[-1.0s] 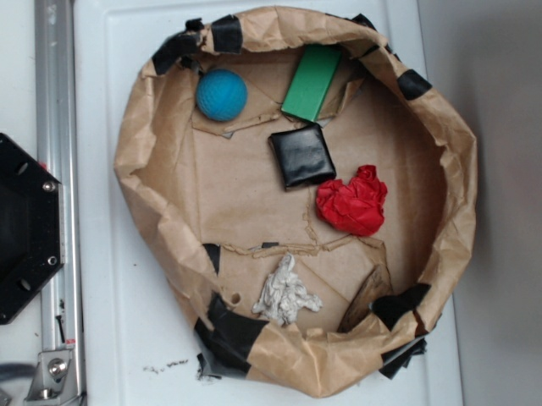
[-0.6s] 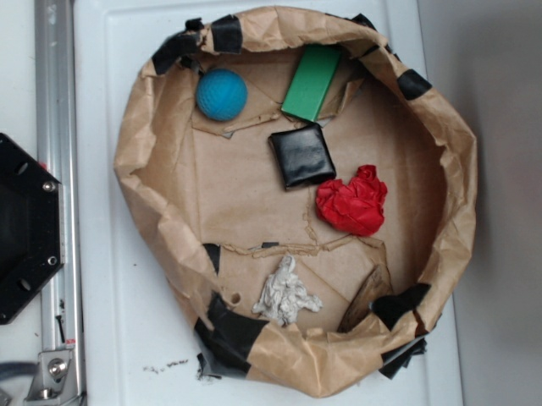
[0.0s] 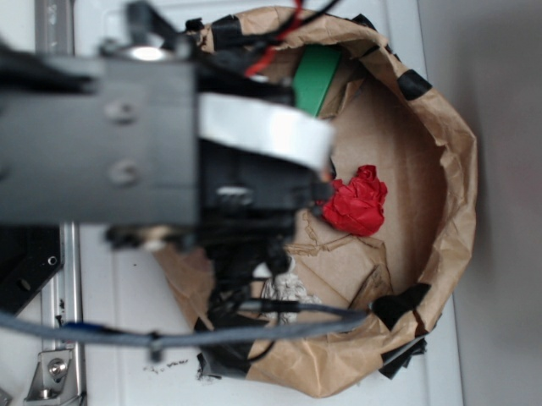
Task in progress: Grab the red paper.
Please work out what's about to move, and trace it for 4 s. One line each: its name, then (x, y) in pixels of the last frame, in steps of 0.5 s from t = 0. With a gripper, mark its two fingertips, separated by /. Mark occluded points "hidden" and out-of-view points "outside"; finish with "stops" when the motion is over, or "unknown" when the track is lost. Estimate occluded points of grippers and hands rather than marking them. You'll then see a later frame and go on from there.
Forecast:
crumpled red paper: (352, 201) (352, 201) (352, 201) (363, 195) (376, 202) (365, 192) (369, 188) (354, 179) (339, 169)
black robot gripper: (271, 118)/(258, 233) (305, 115)/(287, 215) (332, 123)/(313, 216) (356, 139)/(339, 216) (374, 161)/(356, 227) (356, 143)/(338, 221) (369, 152)/(356, 216) (356, 149)/(345, 203) (342, 147)/(335, 191)

